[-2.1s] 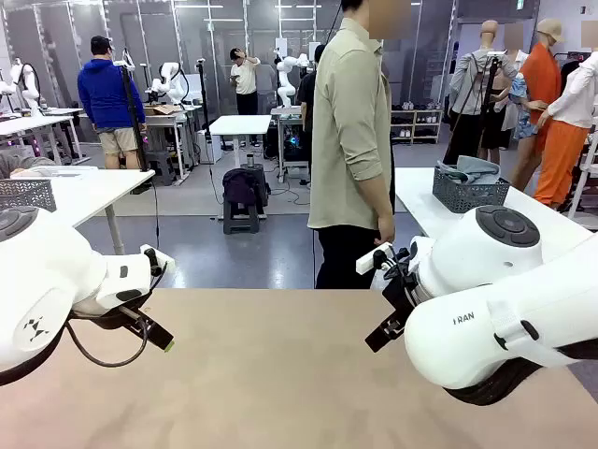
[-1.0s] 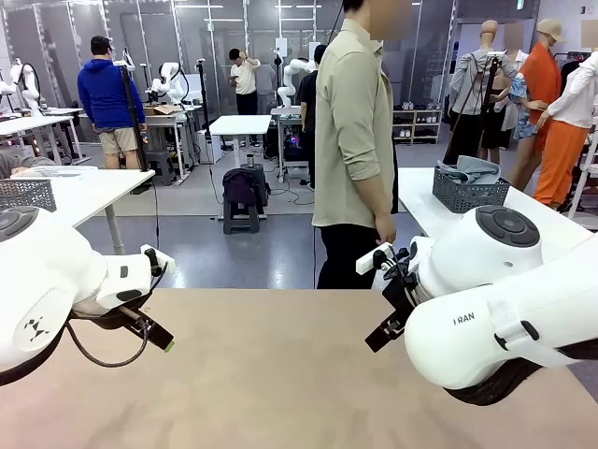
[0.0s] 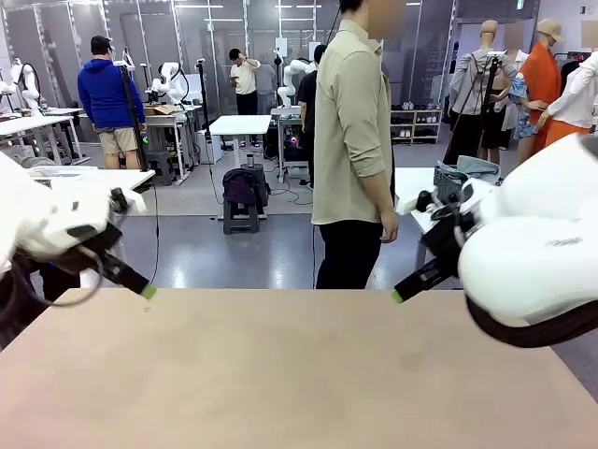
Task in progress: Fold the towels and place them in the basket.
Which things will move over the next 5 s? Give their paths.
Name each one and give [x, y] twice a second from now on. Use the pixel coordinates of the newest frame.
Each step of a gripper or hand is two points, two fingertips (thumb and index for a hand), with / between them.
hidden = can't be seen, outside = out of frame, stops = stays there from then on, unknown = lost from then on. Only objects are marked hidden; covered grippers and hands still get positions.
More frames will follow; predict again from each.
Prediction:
hand on the left: [395, 238]/[383, 241] [392, 240]/[377, 243] [392, 241]/[378, 244] [393, 242]/[379, 245] [394, 242]/[380, 245] [393, 242]/[379, 245] [392, 241]/[377, 244] [391, 240]/[377, 243] [391, 240]/[377, 244] [394, 231]/[382, 236] [426, 195]/[418, 204]
robot's left gripper: [151, 294]/[124, 275] [104, 236]/[79, 218] [51, 233]/[32, 215] [22, 210]/[2, 192] [22, 211]/[2, 193] outside outside outside outside stops
robot's right gripper: [431, 280]/[397, 297] [478, 261]/[446, 280] [520, 224]/[484, 242] [523, 214]/[486, 231] [524, 213]/[486, 231] [548, 181]/[511, 196] outside/[583, 107] outside outside stops

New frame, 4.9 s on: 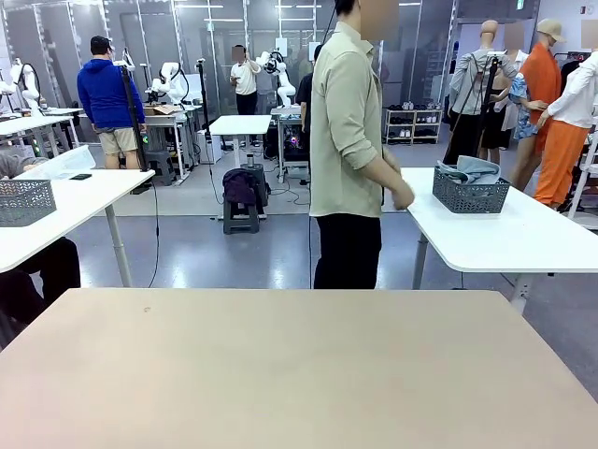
white towel: hidden hidden hidden hidden hidden hidden [434, 167] [439, 168] [439, 168] [439, 168] [447, 163]
gray plastic basket: [470, 191] [470, 191] [460, 172] [468, 138] [471, 141] [472, 153] [474, 166] [520, 215] [553, 225] stops
blue-gray towel: [470, 171] [470, 171] [463, 156] [444, 154] [436, 159] [432, 165] [428, 171] stops
green towel: hidden hidden hidden [454, 121] hidden hidden hidden hidden [430, 174] stops
hand on the left: [412, 199]/[403, 209] [479, 176]/[477, 188] [481, 166]/[477, 178] [481, 136]/[480, 147] [483, 135]/[483, 146] [485, 142]/[485, 154] [488, 149]/[488, 163] [475, 214]/[469, 226] [329, 235]/[317, 239] [368, 241]/[356, 246] [403, 241]/[392, 247]
hand on the right: [399, 168]/[400, 178] [446, 152]/[452, 155] outside [439, 114]/[444, 118] outside outside outside [492, 188]/[507, 187] [528, 192]/[548, 192] [461, 181]/[460, 192] [453, 147]/[459, 150]

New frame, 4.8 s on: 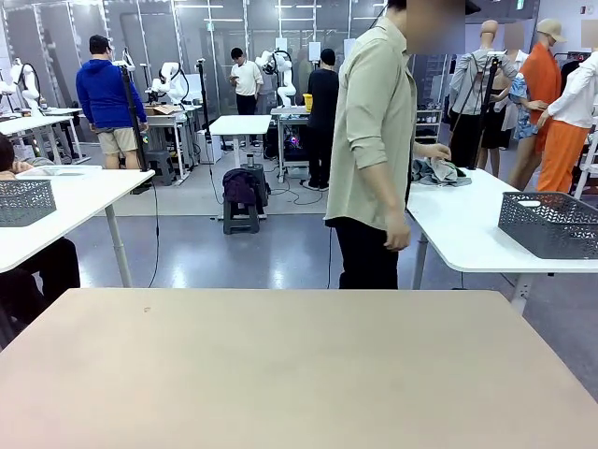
white towel: [441, 168] [457, 156] [451, 164] [360, 243] [288, 277] [278, 330] [271, 374] stops
hand on the left: [407, 243]/[396, 250] [396, 237]/[387, 244] [386, 225]/[379, 235] [357, 205]/[354, 220] [265, 234]/[257, 243] [230, 257]/[222, 272] [204, 284]/[197, 304] [219, 298]/[215, 317] [243, 276]/[239, 288] [291, 259]/[292, 268] [334, 251]/[332, 260]
hand on the right: [444, 154]/[450, 159] [466, 137]/[473, 137] [462, 135]/[468, 133] [367, 195]/[370, 204] [334, 248]/[336, 258] [345, 265]/[343, 279] [348, 286]/[344, 301] [347, 296]/[347, 308] [384, 265]/[395, 274] [379, 238]/[390, 244] [368, 217]/[376, 223]
robot's right gripper: outside outside outside outside outside outside outside outside outside outside [523, 147]/[542, 187]

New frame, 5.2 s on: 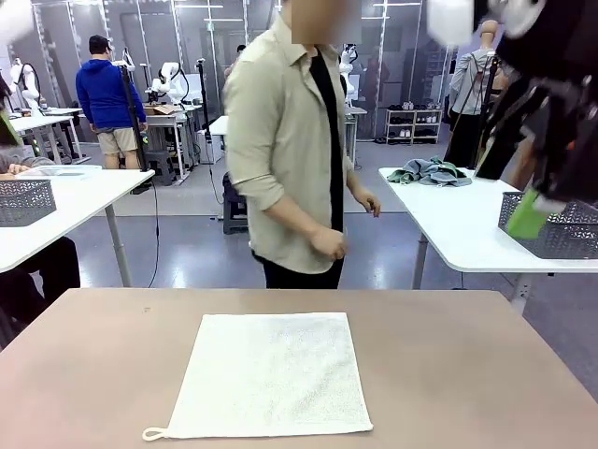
blue-gray towel: [432, 171] [432, 171] [432, 171] hidden hidden [424, 148] [419, 155] [414, 163] [433, 159] [478, 164] [455, 204]
hand on the left: [345, 248]/[339, 258] [367, 237]/[359, 245] [376, 240]/[365, 249] [415, 224]/[406, 234] outside [435, 145]/[432, 157] [432, 155]/[428, 167] [427, 167]/[422, 179] [464, 136]/[463, 148] [485, 137]/[484, 148] [449, 197]/[444, 206]
hand on the right: [369, 210]/[377, 216] [381, 174]/[387, 177] [396, 171]/[404, 171] outside outside [418, 132]/[425, 129] [417, 134]/[425, 132] [416, 136]/[424, 137] [436, 123]/[445, 120] [449, 117]/[458, 111] outside
robot's left gripper: outside/[17, 145] outside/[31, 188] outside/[31, 189] [29, 267]/[65, 220] [112, 362]/[134, 312] [164, 426]/[176, 374] [172, 441]/[186, 391] [171, 444]/[186, 394] [171, 446]/[187, 395] outside/[186, 406] outside/[184, 403]
robot's right gripper: [488, 179]/[517, 227] [466, 222]/[501, 273] [465, 222]/[500, 272] [435, 249]/[461, 298] [381, 328]/[394, 380] [355, 389]/[362, 443] [350, 401]/outside [352, 404]/outside [352, 405]/outside [359, 412]/outside [360, 412]/outside

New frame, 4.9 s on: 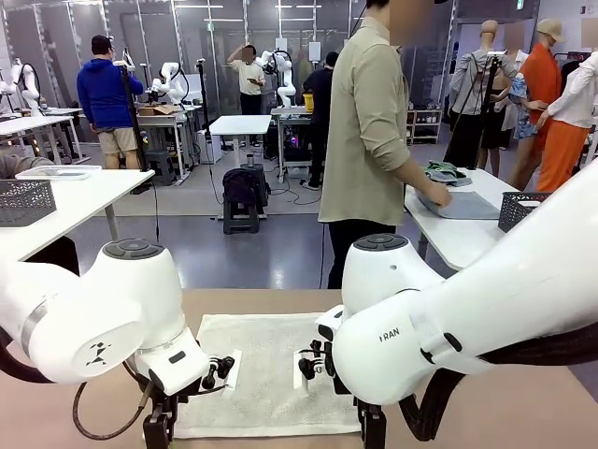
white towel: [272, 378] [272, 378] [272, 378] [272, 378] [272, 378] [271, 376] [271, 375] [270, 369] [267, 361] [263, 353] [261, 347]
blue-gray towel: [456, 205] [450, 203] [443, 201] [443, 201] [445, 201] [445, 202] [445, 203] [442, 202] [445, 199] [439, 187] hidden
hand on the left: [449, 197]/[445, 207] [448, 196]/[443, 205] [446, 194]/[440, 203] [464, 192]/[458, 201] [484, 191]/[478, 201] [489, 201]/[480, 210] [489, 206]/[481, 215] [482, 209]/[475, 217] outside outside outside
hand on the right: outside outside outside outside outside [433, 183]/[441, 188] [422, 184]/[430, 188] [415, 184]/[425, 187] [420, 185]/[436, 182] [425, 168]/[439, 167] [423, 159]/[434, 159]
robot's left gripper: outside/[184, 404] outside/[183, 406] outside/[182, 412] outside/[182, 411] [174, 441]/[180, 418] [177, 424]/[177, 423] [175, 426]/[177, 422] [173, 410]/[174, 406] [166, 390]/[168, 386] [169, 350]/[170, 346] [175, 326]/[176, 323]
robot's right gripper: [360, 412]/outside [359, 410]/outside [358, 415]/outside [359, 421]/[361, 445] [359, 429]/[360, 437] [359, 430]/[359, 431] [360, 430]/[360, 432] [362, 418]/[362, 420] [357, 392]/[357, 393] [344, 343]/[345, 344] [342, 328]/[342, 329]

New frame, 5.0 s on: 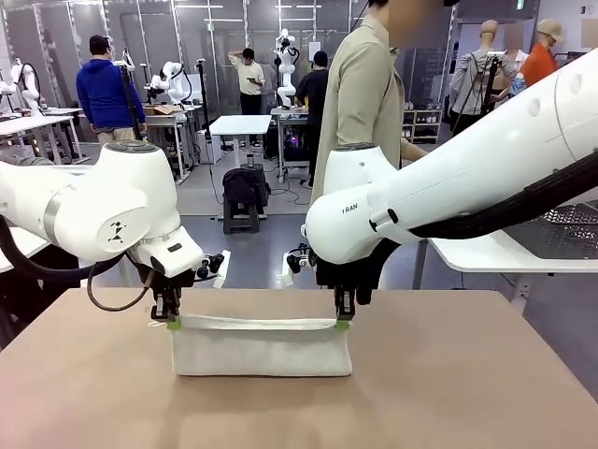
hand on the left: outside outside [389, 268]/[377, 276] [396, 265]/[381, 271] outside outside outside [462, 201]/[456, 210] outside outside outside
robot's left gripper: [175, 326]/[176, 323] [176, 327]/[177, 325] [181, 319]/[182, 316] [187, 310]/[187, 307] [197, 319]/[198, 317] [197, 321]/[199, 313] [194, 309]/[198, 291] [173, 292]/[182, 271] [144, 291]/[153, 269] [149, 295]/[158, 271] [137, 299]/[150, 279]
robot's right gripper: [342, 328]/[342, 329] [341, 329]/[341, 329] [339, 321]/[339, 321] [338, 316]/[338, 316] [336, 319]/[336, 320] [336, 314]/[335, 321] [335, 295]/[332, 314] [342, 279]/[337, 294] [348, 280]/[330, 285] [360, 309]/[340, 305] [361, 307]/[341, 305]

